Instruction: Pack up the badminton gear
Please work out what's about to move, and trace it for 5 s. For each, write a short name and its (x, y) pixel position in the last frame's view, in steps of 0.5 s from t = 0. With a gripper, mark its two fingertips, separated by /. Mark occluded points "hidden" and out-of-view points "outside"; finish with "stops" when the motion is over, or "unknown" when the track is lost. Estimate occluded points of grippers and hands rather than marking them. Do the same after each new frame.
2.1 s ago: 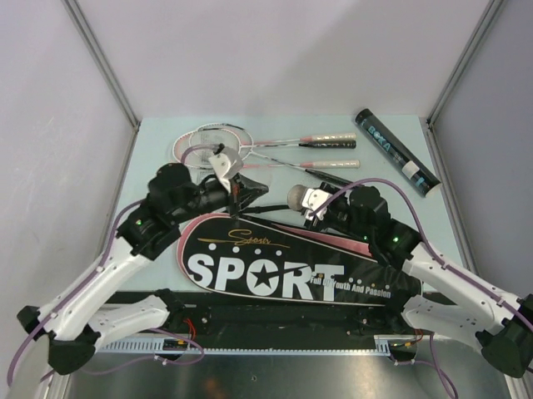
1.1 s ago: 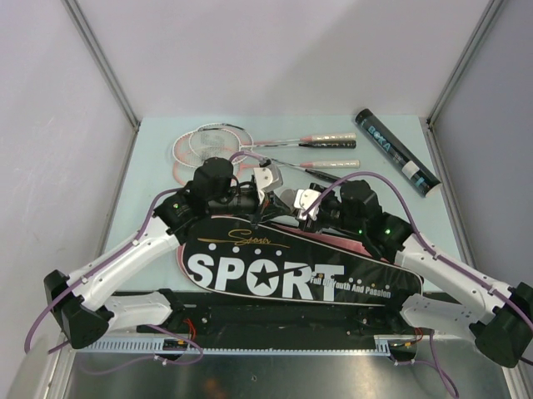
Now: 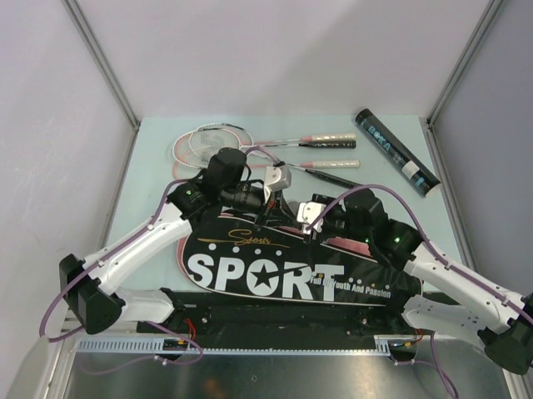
robot's left gripper: (300, 225)/(300, 225) (301, 247)/(301, 247) (307, 241)/(304, 247) (307, 237)/(305, 242) (304, 218)/(304, 226) (301, 186)/(305, 198) (293, 177)/(299, 190) (276, 154)/(288, 174) (287, 171)/(296, 187) (286, 170)/(295, 190) (293, 173)/(303, 190)
robot's right gripper: (300, 227)/(305, 204) (302, 243)/(302, 221) (306, 238)/(309, 216) (303, 234)/(308, 212) (303, 228)/(311, 207) (298, 211)/(310, 190) stops

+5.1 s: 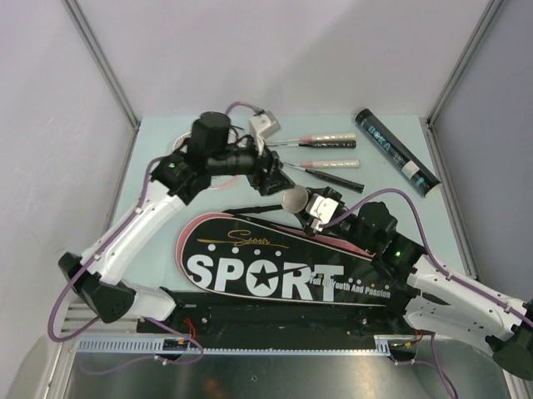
black shuttlecock tube: (336, 223) (336, 222) (335, 221) (335, 221) (364, 201) (383, 188) (396, 180) (397, 181) (398, 184) stops
black tube with white label: (398, 152) (398, 152) (398, 152) (398, 152) (398, 152) (400, 151) (402, 150) (408, 147) (408, 147) (405, 148) (403, 150)
black racket bag: (285, 263) (285, 263) (285, 263) (285, 263) (285, 263) (285, 263) (285, 263) (285, 263) (285, 263) (277, 238) (266, 208)
robot's left gripper: (284, 166)/(295, 183) (274, 167)/(284, 185) (281, 173)/(292, 190) (285, 169)/(294, 186) (257, 149)/(278, 167) (241, 177)/(264, 188) (260, 212)/(277, 218) (250, 233)/(268, 239) (237, 223)/(256, 227) (239, 224)/(258, 222) (223, 177)/(243, 166)
robot's right gripper: (294, 210)/(306, 189) (292, 210)/(304, 188) (294, 210)/(305, 189) (292, 210)/(303, 189) (312, 189)/(327, 172) (363, 159)/(379, 149) (364, 156)/(387, 145) (291, 193)/(305, 180) (291, 239)/(297, 232) (290, 239)/(290, 239) (261, 186)/(261, 186)

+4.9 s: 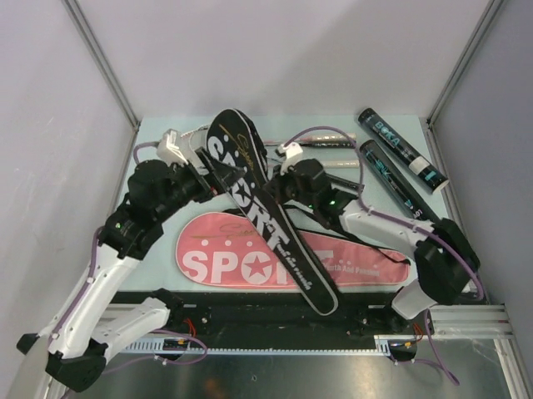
black racket bag: (266, 208) (259, 208) (251, 208) (250, 209) (252, 211) (257, 222) (257, 224) (257, 224) (254, 227) (251, 231) (251, 232)
robot's left gripper: (224, 179)/(244, 169) (226, 183)/(235, 177) (213, 190)/(236, 175) (224, 185)/(241, 173) (242, 178)/(242, 178) (243, 185)/(243, 185) (240, 189)/(240, 189) (239, 189)/(239, 189) (237, 190)/(237, 190) (234, 191)/(234, 191) (228, 192)/(228, 192)
robot's right gripper: (266, 186)/(266, 186) (246, 188)/(246, 188) (244, 189)/(244, 189) (244, 190)/(244, 190) (241, 198)/(247, 194) (253, 197)/(265, 189) (242, 221)/(252, 215) (255, 226)/(268, 218) (250, 240)/(262, 232) (247, 251)/(259, 239) (246, 252)/(258, 242)

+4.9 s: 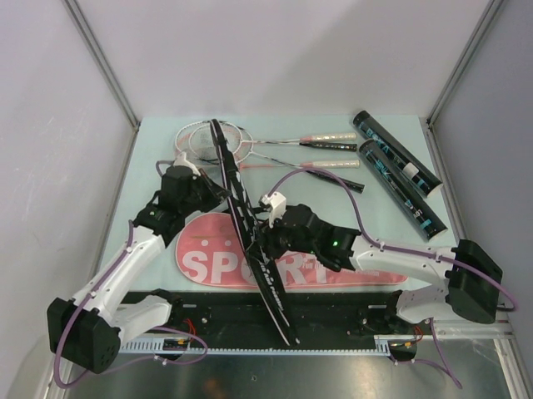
black racket bag: (251, 232) (250, 232) (249, 233) (249, 232) (250, 223) (251, 211) (250, 212) (250, 212) (250, 213) (249, 217) (245, 228)
robot's left gripper: (229, 192)/(229, 192) (225, 193)/(225, 193) (225, 194)/(225, 194) (225, 194)/(225, 194) (221, 202)/(240, 193) (250, 215)/(260, 213) (244, 213)/(252, 212) (242, 214)/(245, 214) (244, 215)/(244, 215) (242, 215)/(242, 215) (214, 225)/(224, 222)
robot's right gripper: (247, 252)/(258, 242) (248, 252)/(257, 244) (244, 252)/(251, 245) (241, 245)/(242, 244) (253, 229)/(253, 229) (256, 223)/(256, 223) (257, 224)/(257, 224) (257, 224)/(257, 224) (248, 223)/(257, 217) (251, 226)/(256, 222) (241, 233)/(241, 233)

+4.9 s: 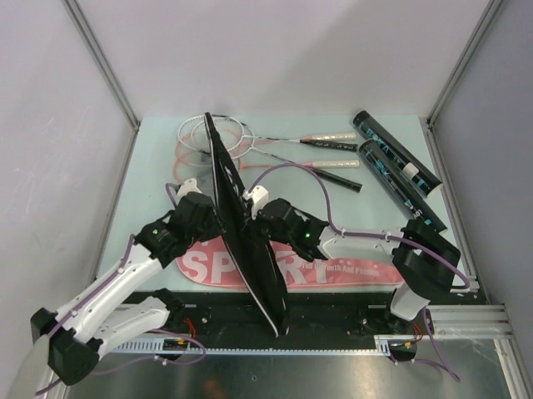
black racket bag: (247, 229) (236, 218) (228, 224) (220, 228) stops
white racket with black grip: (255, 138) (255, 138) (255, 138) (255, 138) (255, 138) (255, 138) (255, 138) (255, 138) (254, 137) (252, 138) (249, 154)
robot's left gripper: (216, 226)/(224, 223) (206, 211)/(206, 211) (200, 215)/(200, 215) (195, 212)/(195, 212) (196, 211)/(196, 211) (197, 212)/(197, 212) (197, 212)/(197, 212) (198, 212)/(198, 212) stops
robot's right gripper: (242, 231)/(242, 231) (246, 223)/(246, 223) (241, 218)/(257, 204) (290, 163)/(309, 153) (288, 150)/(300, 142) (275, 163)/(287, 154) (295, 143)/(307, 134) (304, 148)/(312, 140) (304, 147)/(310, 139) (300, 150)/(303, 144) (294, 163)/(298, 158)

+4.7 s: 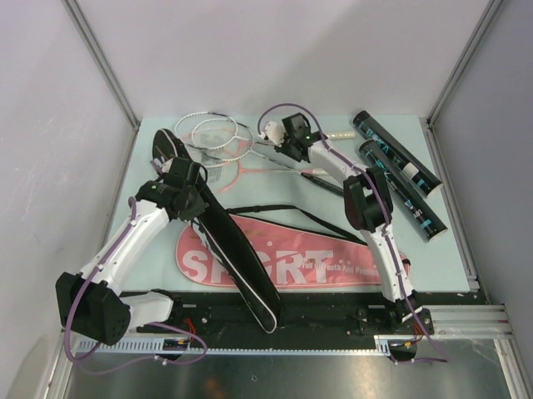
black racket bag: (220, 230) (219, 227) (218, 225) (216, 228) (220, 228) (220, 216) (216, 213) (221, 217) (227, 221) (241, 219) (238, 225)
white racket with black grip: (251, 140) (248, 167) (246, 189) (245, 194) (254, 182) (287, 182) (288, 221) (263, 228) (234, 225) (240, 218) (238, 223)
black and white racket: (261, 155) (257, 167) (255, 178) (253, 181) stops
robot's left gripper: (199, 212)/(199, 212) (199, 204)/(199, 204) (197, 207)/(197, 207) (195, 211)/(195, 211) (199, 209)/(199, 209) (203, 198)/(203, 198) (200, 198)/(200, 198) (209, 201)/(209, 201) (213, 205)/(213, 205) (219, 202)/(219, 202) (219, 208)/(219, 208)
robot's right gripper: (295, 154)/(298, 149) (299, 202)/(304, 198) (272, 224)/(286, 215) (252, 209)/(260, 203) (257, 196)/(257, 196) (302, 185)/(302, 185) (297, 228)/(297, 228) (251, 219)/(251, 219) (227, 212)/(227, 212) (224, 206)/(239, 195) (267, 190)/(277, 179)

